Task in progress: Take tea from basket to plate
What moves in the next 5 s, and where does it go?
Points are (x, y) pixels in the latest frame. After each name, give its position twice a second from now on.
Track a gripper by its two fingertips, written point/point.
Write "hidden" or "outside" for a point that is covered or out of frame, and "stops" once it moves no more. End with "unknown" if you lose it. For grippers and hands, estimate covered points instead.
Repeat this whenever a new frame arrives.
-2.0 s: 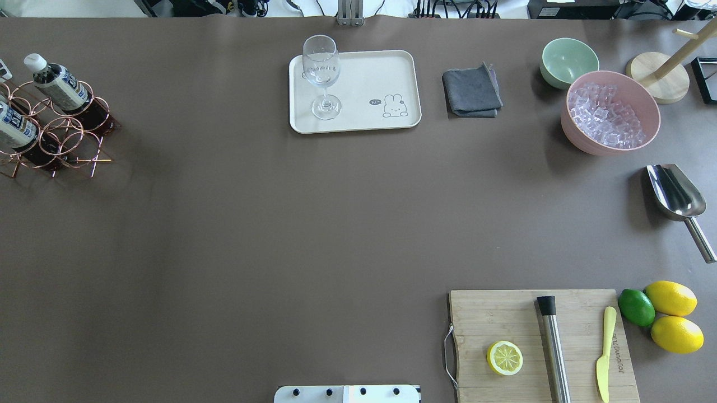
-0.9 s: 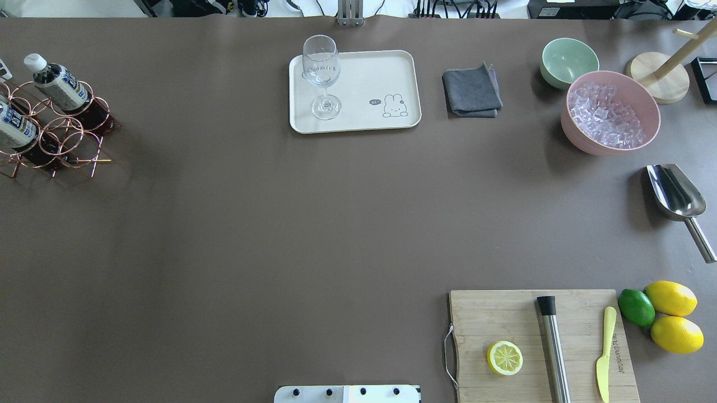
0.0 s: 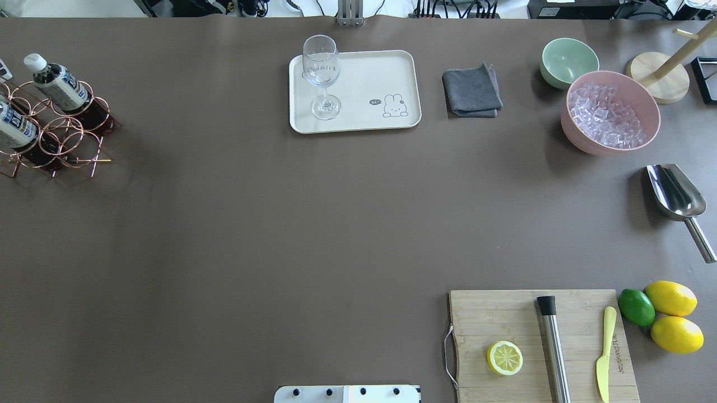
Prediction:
robot's right gripper: outside outside outside outside outside outside outside (689, 130)/outside (676, 127)/outside (678, 127)/outside (685, 122)/outside

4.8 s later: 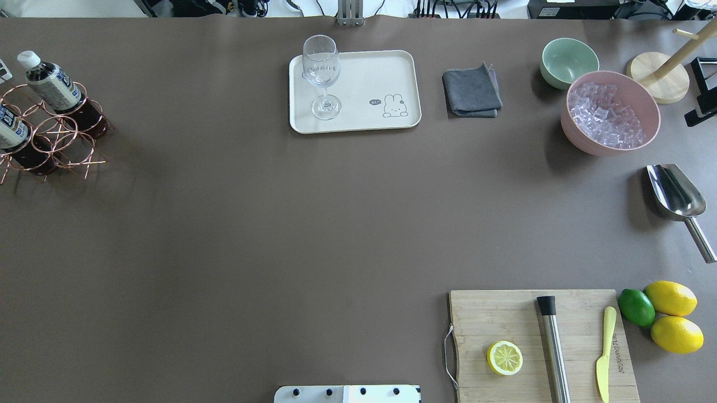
copper wire basket: (36, 128) (43, 109) (49, 97) (66, 100) (97, 114) (133, 130) (175, 147) (239, 169) (278, 199) (320, 207) (345, 220)
tea bottle with white cap: (64, 96) (71, 76) (79, 63) (102, 66) (140, 81) (180, 96) (215, 104) (271, 118) (315, 156) (357, 165) (382, 179)
tea bottle with white cap: (13, 135) (20, 115) (26, 101) (45, 105) (84, 123) (128, 142) (171, 157) (237, 178) (276, 211) (319, 223) (347, 236)
tea bottle with white cap: hidden hidden hidden (16, 81) (42, 94) (77, 112) (113, 133) (175, 155) (218, 180) (262, 187) (291, 200)
robot's left gripper: outside outside outside outside (18, 19)/(16, 32) (57, 41)/(58, 55) (103, 58)/(105, 71) (176, 87)/(180, 100) (241, 122)/(245, 136) (294, 142)/(298, 157) (331, 156)/(335, 170)
robot's right gripper: (683, 124)/outside (689, 120)/outside (695, 117)/outside (697, 117)/outside (699, 118)/outside (700, 118)/outside (700, 119)/outside (700, 119)/outside (694, 114)/outside (659, 109)/(698, 98) (616, 97)/(647, 77)

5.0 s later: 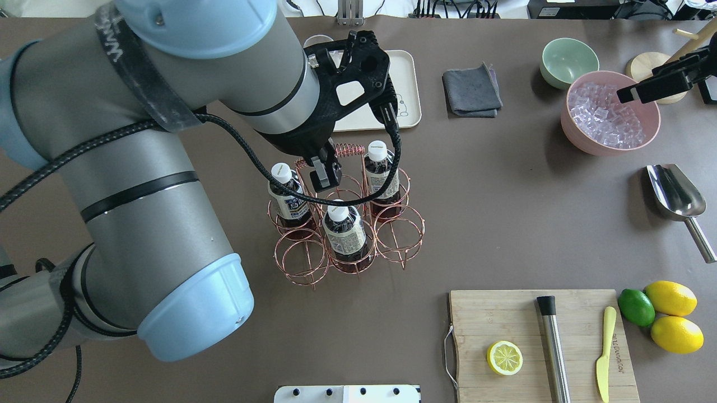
copper wire basket: (345, 221) (343, 218) (344, 226) (345, 229) (345, 229) (345, 230) (344, 231) (342, 232) stops
tea bottle with white cap: (347, 236) (344, 232) (346, 242) (347, 246) (347, 246) (347, 246) (345, 247) (342, 247) (341, 248) (341, 249) (337, 252)
robot's left gripper: (330, 156)/(334, 170) (334, 160)/(337, 174) (338, 171)/(341, 185) (340, 175)/(343, 189) (340, 175)/(343, 189) (338, 175)/(341, 189) (330, 182)/(333, 196) (320, 189)/(322, 203) stops
robot's right gripper: (617, 98)/(649, 79) (556, 79)/(587, 54) (463, 110)/(497, 86) (435, 129)/(469, 107) (397, 151)/(432, 130) (376, 170)/(412, 148) (368, 171)/(406, 149) (361, 167)/(398, 146) (361, 166)/(394, 148) (367, 160)/(382, 152) (361, 156)/(378, 149)

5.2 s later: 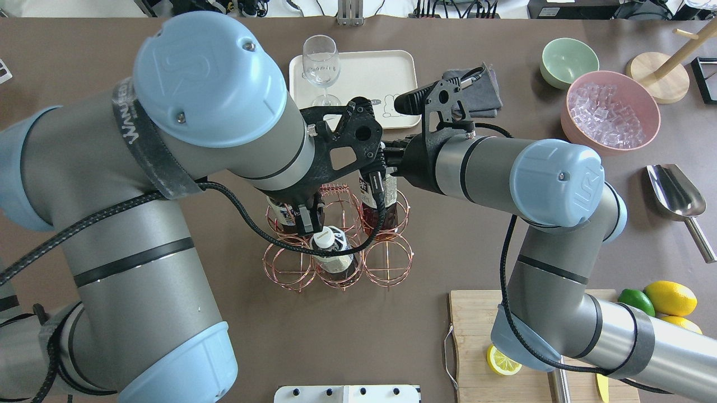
copper wire basket: (337, 236) (337, 236) (337, 236) (319, 233) (299, 230) (255, 195) (172, 156) (95, 125) (40, 131) (13, 129) (5, 123)
tea bottle with white cap: (379, 189) (383, 164) (408, 104) (416, 54) (421, 6) (398, 19) (388, 45) (387, 56) stops
tea bottle with white cap: (334, 255) (333, 259) (333, 260) (316, 259) (296, 258) (251, 219) (163, 180) (74, 145) (18, 153) hidden hidden
tea bottle with white cap: (287, 212) (288, 213) (288, 213) (270, 213) (249, 213) (201, 180) (119, 130) (46, 97) hidden hidden hidden
robot's left gripper: (316, 193)/(319, 207) (315, 193)/(318, 207) (315, 193)/(317, 208) (305, 195)/(307, 210) (265, 180)/(268, 195) (206, 130)/(207, 145) (108, 82)/(106, 97) outside outside outside outside
robot's right gripper: (358, 154)/(375, 147) (365, 125)/(383, 119) (397, 56)/(416, 52) outside outside outside outside (375, 15)/(390, 12) (379, 20)/(394, 17) (378, 22)/(398, 18) (369, 24)/(410, 16)

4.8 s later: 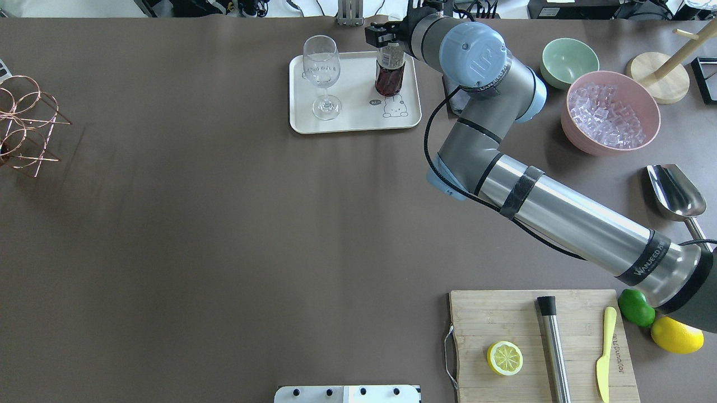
copper wire basket: (2, 121) (11, 126) (14, 127) (23, 119) (39, 118) stops
tea bottle with white cap: hidden (2, 146) (4, 145) (10, 134) (18, 130) stops
robot's right gripper: (372, 26)/(408, 18) (374, 8)/(416, 0) (444, 8)/outside (580, 52)/(632, 40) outside outside outside outside stops

